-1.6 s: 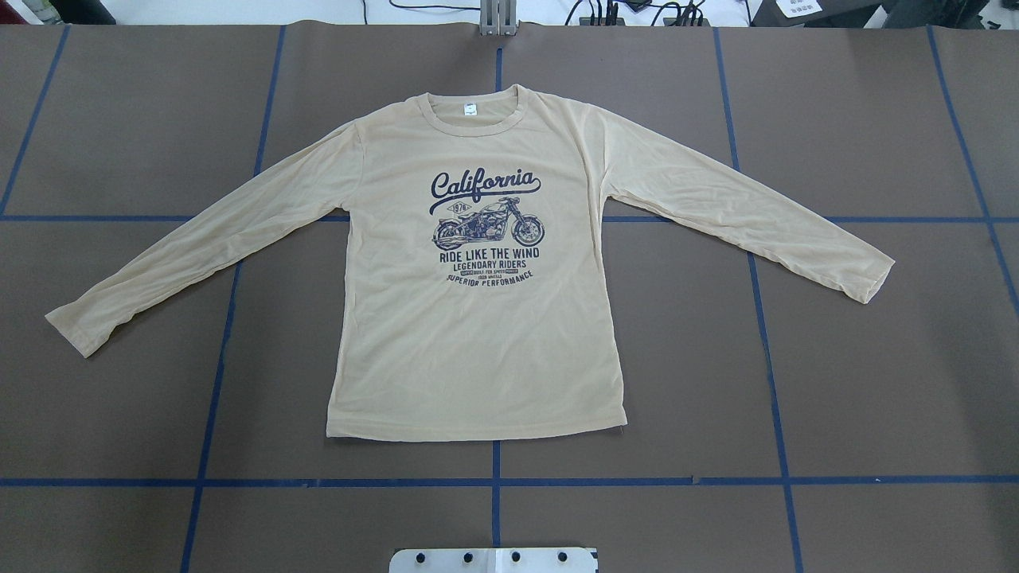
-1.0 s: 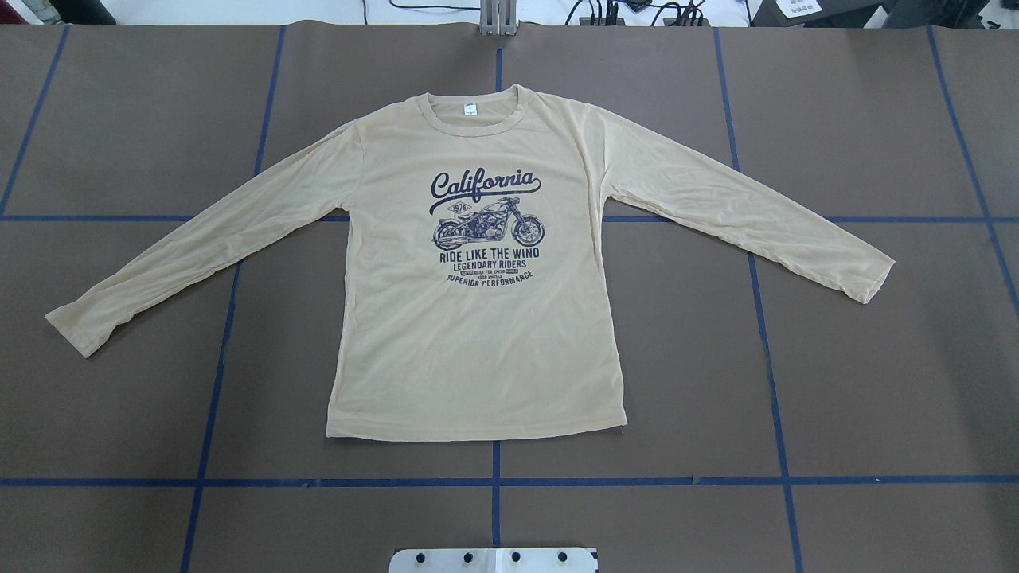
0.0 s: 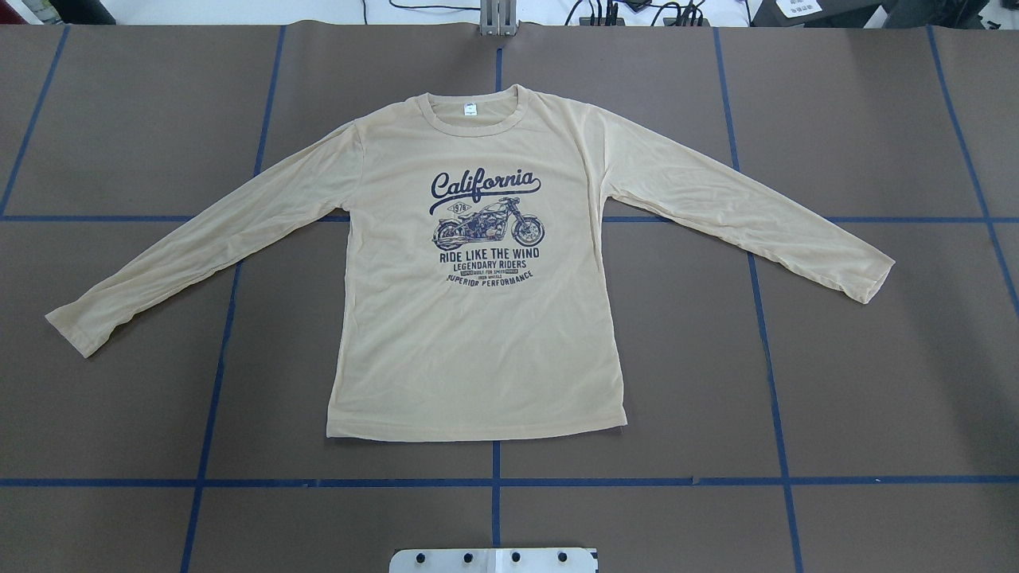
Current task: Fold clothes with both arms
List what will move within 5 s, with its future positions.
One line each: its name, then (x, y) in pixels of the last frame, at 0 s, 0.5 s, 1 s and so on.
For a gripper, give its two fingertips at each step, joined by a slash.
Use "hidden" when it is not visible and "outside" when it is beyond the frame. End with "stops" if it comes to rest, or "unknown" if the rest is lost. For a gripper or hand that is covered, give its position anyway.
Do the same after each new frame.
robot's right gripper: outside outside (942, 204)/(998, 196) (879, 227)/(926, 221) (867, 243)/(907, 237) (866, 256)/(901, 250) (877, 263)/(902, 259) (878, 263)/(895, 260) (875, 261)/(891, 258) (880, 257)/(880, 257) (843, 204)/(843, 204)

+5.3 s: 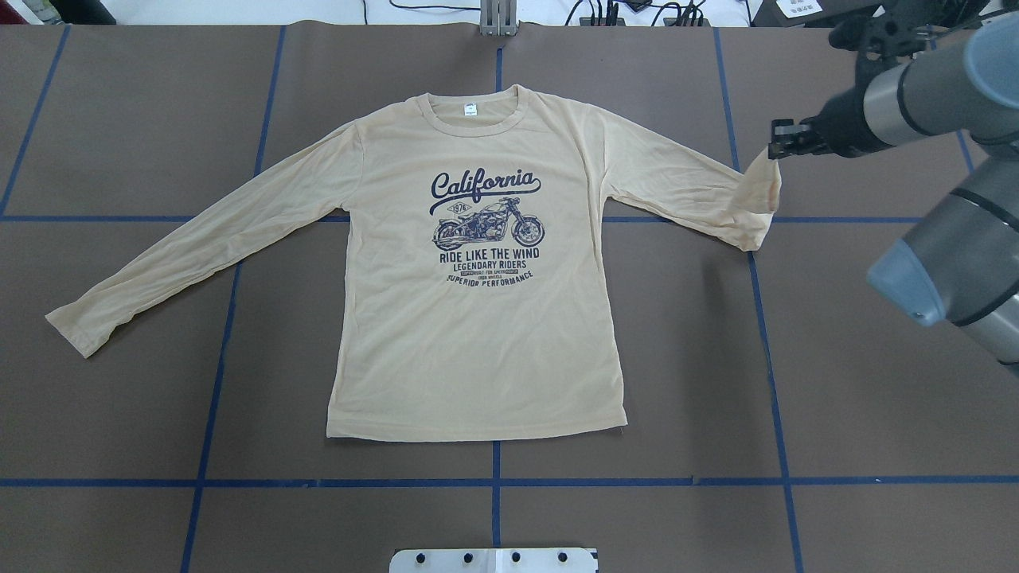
cream long-sleeve shirt: (465, 255) (456, 255) (445, 256) (436, 260) stops
robot's left gripper: outside outside outside outside outside outside outside outside outside outside outside/(28, 288)
robot's right gripper: (771, 153)/(771, 153) (617, 115)/(617, 115) (481, 115)/(482, 115) (378, 145)/(379, 145) (345, 144)/(346, 144) (341, 128)/(346, 129) (305, 106)/(359, 119) (368, 108)/(434, 120) (515, 142)/(580, 144) (692, 187)/(759, 175) (775, 190)/(841, 172)

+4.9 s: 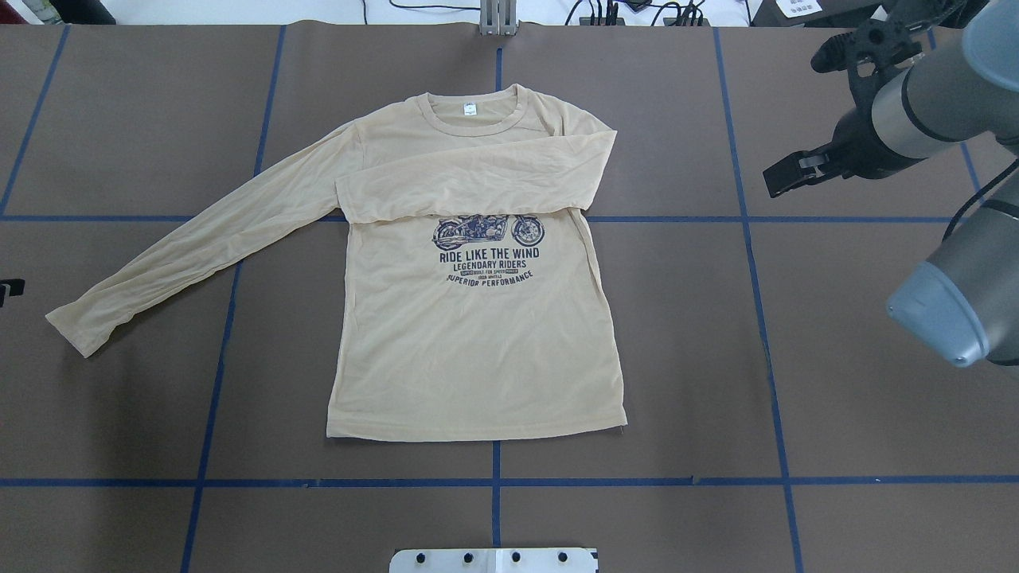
cream long-sleeve shirt: (433, 263) (433, 263) (433, 263) (433, 263) (433, 263) (434, 263) (444, 261) (456, 260) (465, 259) (473, 264) (474, 267)
robot's left gripper: outside/(21, 286) (13, 282)/(58, 299) (40, 300)/(73, 314) (48, 308)/(72, 318) (52, 311)/(69, 319) (69, 314)/(69, 315) (101, 265)/(102, 265) (223, 157)/(223, 157) (332, 80)/(332, 80) (486, 74)/(486, 74) (574, 109)/(575, 109)

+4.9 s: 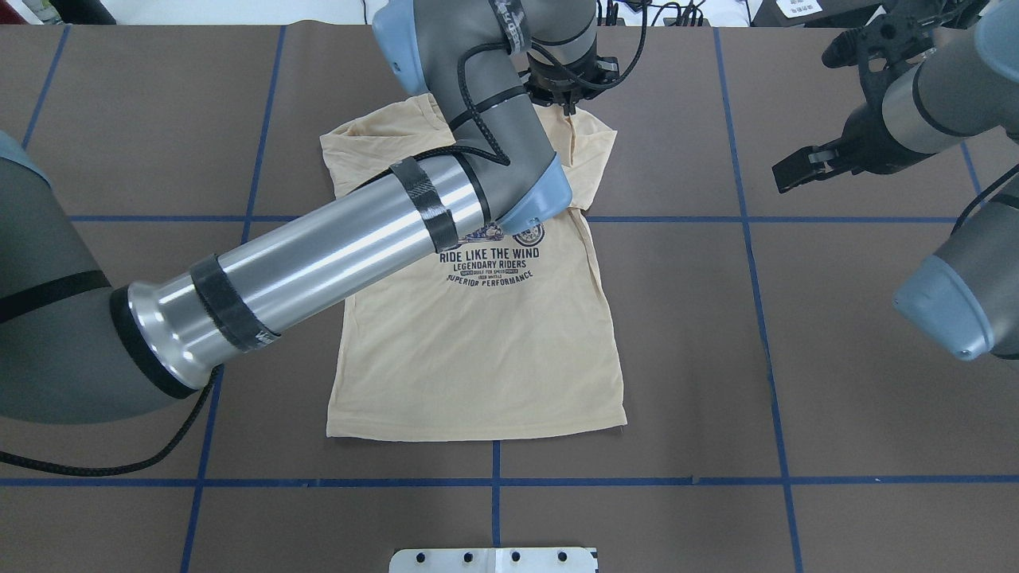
robot's left gripper: (566, 106)/(567, 106) (572, 115)/(589, 110) (554, 116)/(614, 100) (456, 168)/(518, 163) (355, 242)/(418, 246) (342, 347)/(403, 349) (335, 399)/(395, 401) (324, 411)/(378, 414) (326, 416)/(370, 418) (334, 417)/(366, 418) (326, 419)/(356, 420)
robot's right gripper: (780, 186)/(847, 168) (778, 185)/(845, 168) (771, 185)/(838, 168) (727, 212)/(793, 200) (645, 285)/(713, 281) (637, 339)/(705, 335) stops

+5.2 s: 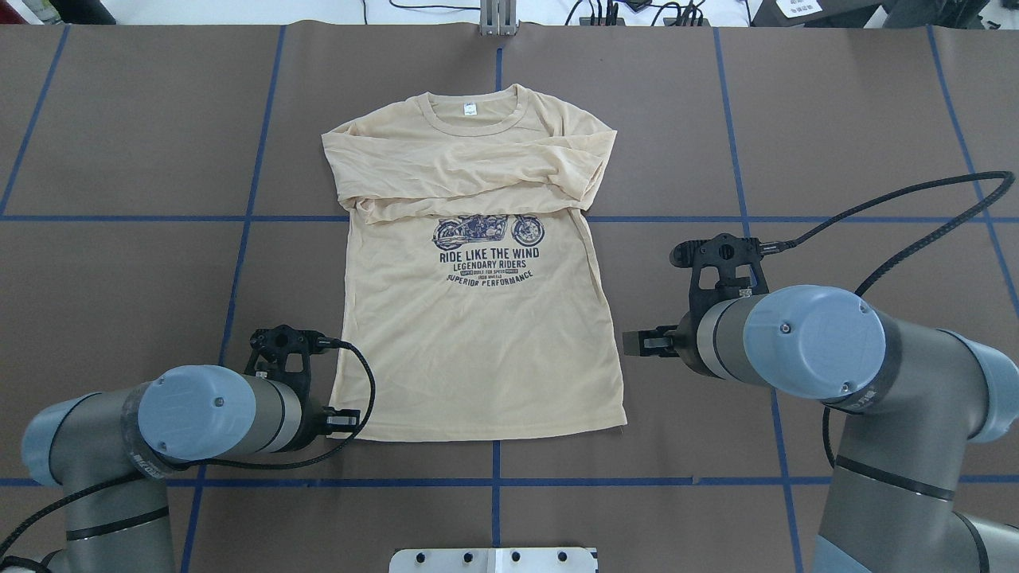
robot's left gripper: (322, 420)/(349, 421) (325, 425)/(349, 426) (336, 427)/(341, 427) (342, 426)/(343, 426) stops
robot's right gripper: (639, 343)/(707, 338) (640, 343)/(707, 338) (640, 343)/(708, 339) (622, 369)/(688, 366) (596, 413)/(655, 409) (605, 422)/(644, 419) (608, 422)/(640, 420) (612, 422)/(635, 420) stops

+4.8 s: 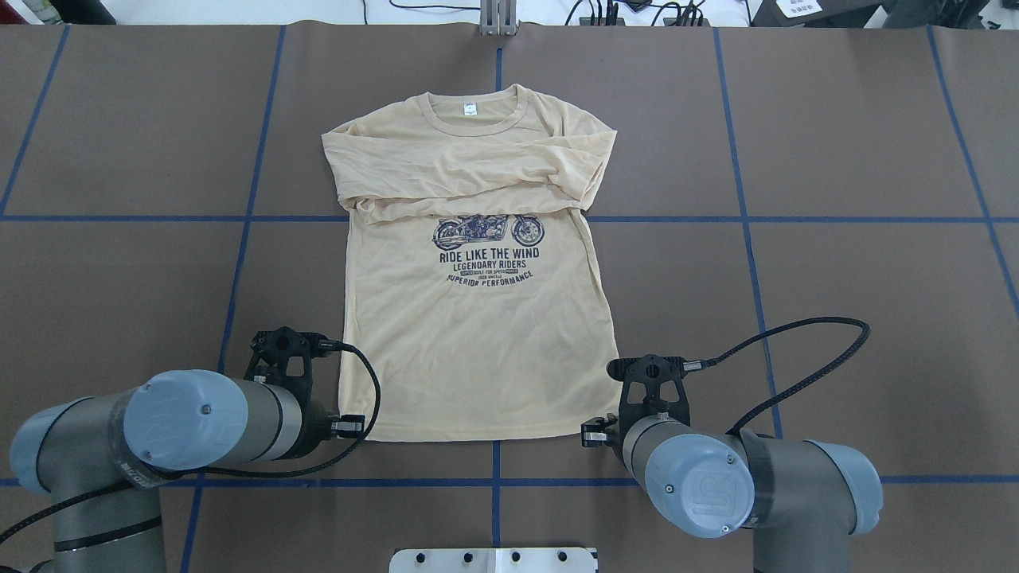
cream long-sleeve shirt: (474, 267) (474, 267) (474, 267) (478, 319) (481, 401) (476, 395) (473, 365) (473, 347) (474, 335) (474, 326) (474, 318)
robot's left gripper: (344, 425)/(345, 425) (345, 425)/(346, 425) (347, 425)/(348, 425) (333, 449)/(334, 450) outside (313, 554)/(314, 554) (328, 445)/(330, 446) (330, 354)/(331, 354) (341, 295)/(342, 295) (345, 263)/(346, 263) (340, 241)/(342, 241)
robot's right gripper: (609, 421)/(629, 420) (617, 421)/(624, 421) (615, 405)/(616, 405) (643, 436)/(644, 436) (672, 537)/(673, 537) (662, 485)/(663, 485) (615, 397)/(616, 397) (601, 335)/(601, 336) (608, 284)/(608, 284) (604, 244)/(604, 244) (606, 226)/(606, 226)

